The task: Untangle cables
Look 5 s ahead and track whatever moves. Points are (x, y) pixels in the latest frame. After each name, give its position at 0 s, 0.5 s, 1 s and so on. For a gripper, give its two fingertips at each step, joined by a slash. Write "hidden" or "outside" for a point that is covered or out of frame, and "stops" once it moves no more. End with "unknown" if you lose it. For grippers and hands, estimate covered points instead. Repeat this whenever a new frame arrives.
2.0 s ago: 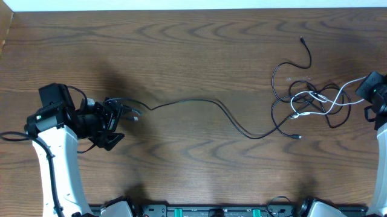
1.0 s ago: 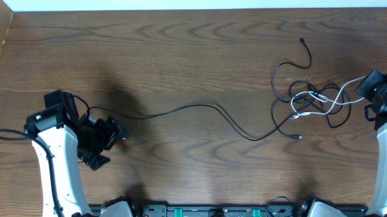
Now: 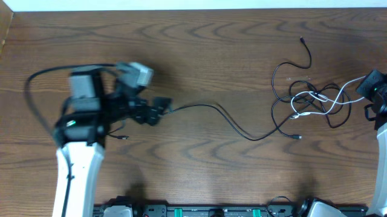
long black cable: (209, 107) (209, 107) (209, 107) (209, 106) (209, 101) (209, 95) (179, 85) (132, 89) (121, 97) (133, 107) (131, 107)
short black cable: (302, 87) (302, 87) (302, 87) (302, 87) (302, 87) (301, 86) (282, 83) (244, 81) (232, 88) (259, 119) (255, 115)
white cable: (328, 100) (328, 100) (328, 100) (328, 100) (327, 99) (326, 98) (312, 94) (303, 93) (301, 96) (333, 132) (332, 122)
robot's left gripper: (148, 86)/(171, 102) (207, 100)/(217, 126) (221, 98)/(226, 125) (229, 97)/(232, 124) (239, 115)/(239, 116) (233, 99)/(233, 100) (149, 45)/(150, 45) (54, 59)/(56, 59) (15, 81)/(16, 80) (12, 85)/(13, 85) (34, 79)/(35, 78)
robot's right gripper: (379, 82)/(379, 82) (377, 82)/(377, 82) (377, 82)/(377, 82) (377, 82)/(377, 82) (376, 82)/(376, 82) (376, 81)/(376, 81) (375, 81)/(375, 81) (375, 81)/(375, 81) (375, 81)/(375, 81) outside outside

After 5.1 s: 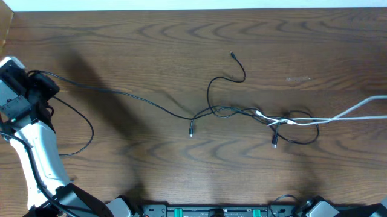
long black cable: (130, 106) (139, 115) (146, 115) (148, 115) (148, 115) (148, 115) (148, 115) (148, 115) (149, 113) (151, 110) (154, 106)
short black cable: (253, 112) (247, 108) (247, 108) (247, 108) (247, 108) (247, 108) (247, 108) (247, 108) (248, 108) (252, 100) (258, 87)
white cable: (330, 118) (290, 119) (289, 122) (289, 122) (289, 122) (289, 122) (289, 122) (289, 122) (285, 126) (280, 126) (276, 123)
robot's left gripper: (41, 76)/(42, 75) (85, 65)/(86, 65) (116, 64)/(117, 64) (122, 69)/(123, 68) (122, 69)/(123, 69) (123, 70)/(124, 70) (123, 71)/(124, 70) (123, 71)/(124, 70) (123, 71)/(124, 71) (123, 72)/(124, 71) (109, 86)/(110, 85)
robot's right gripper: outside (322, 77)/(352, 79) (264, 90)/(287, 80) (226, 115)/(238, 95) (221, 125)/(226, 107) (212, 129)/(215, 113) (213, 132)/(216, 117) (214, 130)/(216, 120) (217, 123)/(217, 123) (219, 97)/(219, 97) (260, 67)/(260, 67)

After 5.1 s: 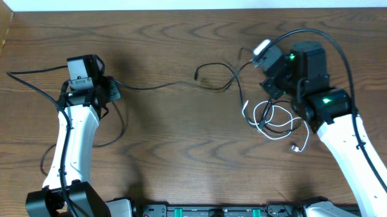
long black cable: (154, 105) (160, 100) (179, 119) (182, 122) (182, 123) (180, 123) (179, 123) (177, 123) stops
short black cable: (259, 86) (291, 90) (300, 86) (301, 86) (286, 87) (276, 92) (275, 93) (272, 99) (270, 106) (273, 108) (274, 107)
white cable: (276, 123) (293, 127) (304, 126) (305, 127) (298, 127) (291, 129) (289, 131) (286, 134) (283, 142) (288, 144) (289, 144)
robot's left gripper: (104, 88)/(106, 87) (72, 103)/(73, 102) (62, 110)/(82, 91) (90, 72)/(113, 65) (161, 66)/(180, 81) (190, 64)/(207, 83) (224, 67)/(237, 89) (238, 65)/(249, 88) (248, 68)/(258, 91) (248, 74)/(258, 96) (241, 70)/(253, 89)
robot's right gripper: (265, 65)/(265, 65) (317, 61)/(317, 61) (324, 62)/(324, 62) (323, 61)/(323, 61) (295, 66)/(295, 66) (277, 73)/(277, 73) (275, 79)/(275, 79) (268, 87)/(268, 87) (260, 90)/(260, 90) (257, 92)/(257, 92) (269, 98)/(271, 96)

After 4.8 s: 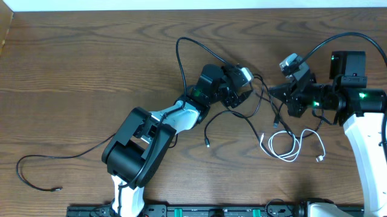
long black cable: (178, 127) (178, 126) (178, 126) (181, 124) (197, 120) (197, 116) (177, 101) (166, 97) (169, 102) (172, 107) (174, 112)
short black cable: (275, 107) (273, 107) (271, 106) (272, 99) (272, 93) (265, 89) (232, 78) (216, 68) (221, 73) (225, 76) (229, 79)
white cable: (288, 145) (289, 143) (290, 141) (289, 132) (292, 126) (290, 123) (270, 116) (246, 107) (247, 109) (249, 110) (251, 110)
robot's left gripper: (242, 70)/(253, 90) (241, 70)/(252, 89) (229, 71)/(241, 88) (229, 74)/(239, 90) (230, 76)/(238, 88) (225, 76)/(226, 77) (179, 34)/(180, 34) (169, 31)/(170, 32) (185, 41)/(186, 42) (199, 76)/(200, 77) (219, 99)/(219, 100)
robot's right gripper: (270, 91)/(270, 91) (264, 99)/(276, 87) (268, 96)/(270, 95) (283, 77)/(283, 77) (290, 75)/(290, 75) (286, 82)/(296, 75) (273, 89)/(301, 72) (248, 94)/(261, 72) (231, 99)/(239, 73) (234, 66)/(249, 47) (237, 61)/(258, 43)

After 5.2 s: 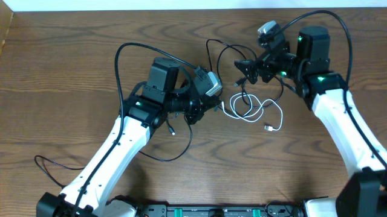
long black cable: (175, 115) (178, 117) (180, 120) (186, 121) (192, 121) (190, 123) (191, 122) (196, 121) (193, 118) (184, 116) (183, 113)
short black cable: (231, 80) (234, 80) (236, 81) (248, 74) (266, 64) (268, 63) (272, 58) (285, 55) (280, 58) (258, 71) (242, 83)
white cable: (252, 110) (256, 112) (260, 115) (262, 114) (264, 112) (262, 123) (264, 120) (267, 120) (268, 119) (266, 122) (263, 124)
robot's left gripper: (221, 102)/(222, 103) (232, 115)/(232, 116) (238, 123)/(239, 124) (235, 119)/(235, 120) (211, 99)/(212, 100) (198, 103)/(199, 104) (198, 106)/(198, 107) (207, 111)/(207, 111) (200, 108)/(201, 109) (176, 94)/(177, 95) (190, 74)/(191, 75)
robot's right gripper: (236, 63)/(257, 44) (223, 61)/(241, 40) (224, 63)/(235, 50) (238, 47)/(238, 47) (270, 36)/(270, 36) (286, 34)/(286, 34) (292, 27)/(292, 27) (312, 12)/(312, 12) (308, 11)/(308, 11) (283, 44)/(283, 44) (255, 58)/(255, 58)

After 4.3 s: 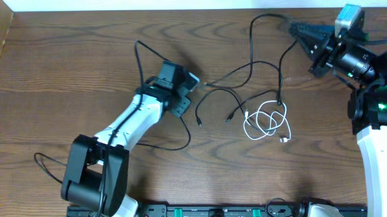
long black cable: (185, 117) (184, 114) (182, 112) (179, 111) (174, 110) (163, 111) (153, 113) (150, 112) (151, 112) (152, 113) (153, 114)
short black cable: (264, 66) (249, 78) (233, 90) (226, 94) (223, 92) (222, 92) (218, 93) (216, 93) (217, 92) (234, 83) (273, 62)
white cable: (267, 121) (264, 123) (262, 126) (260, 127) (260, 127) (259, 126) (256, 124) (254, 125) (255, 123) (256, 120) (257, 117)
robot's left gripper: (183, 100)/(184, 100) (181, 89)/(182, 89) (188, 63)/(189, 63) (197, 60)/(198, 61) (174, 66)/(175, 66) (146, 81)/(147, 81) (133, 83)/(134, 83) (131, 83)/(132, 83) (131, 83)/(132, 83) (131, 83)/(132, 83) (133, 86)/(134, 86)
robot's right gripper: (290, 31)/(290, 31) (275, 54)/(275, 54) (233, 69)/(233, 69) (233, 67)/(238, 61) (220, 80)/(226, 67) (246, 58)/(259, 46) (244, 67)/(256, 61) (223, 90)/(238, 80) (230, 96)/(233, 94) (259, 70)/(259, 70) (296, 41)/(296, 41)

